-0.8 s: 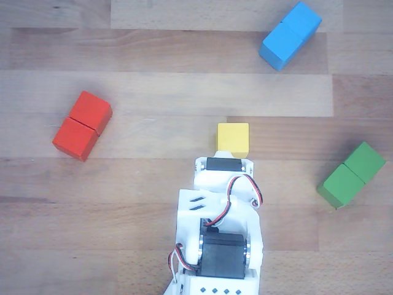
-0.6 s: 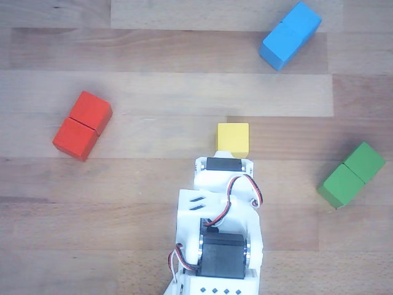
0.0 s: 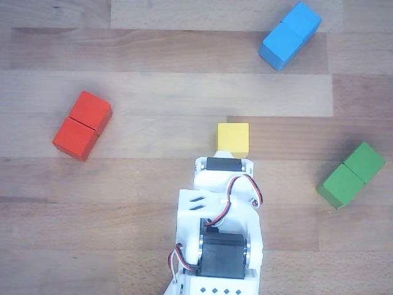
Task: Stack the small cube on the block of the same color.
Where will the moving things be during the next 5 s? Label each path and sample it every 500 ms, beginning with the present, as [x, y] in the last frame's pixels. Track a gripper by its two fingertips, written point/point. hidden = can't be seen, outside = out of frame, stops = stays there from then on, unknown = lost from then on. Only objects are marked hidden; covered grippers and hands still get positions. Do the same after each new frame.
white robot gripper: [223, 170]/[223, 165] [223, 170]/[223, 165] [223, 170]/[223, 165] [228, 144]/[228, 138] [238, 41]/[239, 33] [259, 78]/[260, 72] [279, 116]/[281, 111] [253, 125]/[254, 120] [245, 121]/[246, 116] [237, 121]/[238, 116] [226, 120]/[226, 116]

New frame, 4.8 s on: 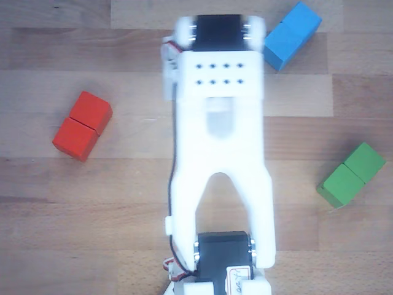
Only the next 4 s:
white robot gripper: [220, 120]/[220, 116] [236, 120]/[236, 116] [240, 128]/[241, 123] [228, 147]/[228, 142] [223, 157]/[223, 152] [223, 161]/[223, 156] [223, 165]/[223, 160] [226, 165]/[226, 160] [231, 165]/[232, 160]

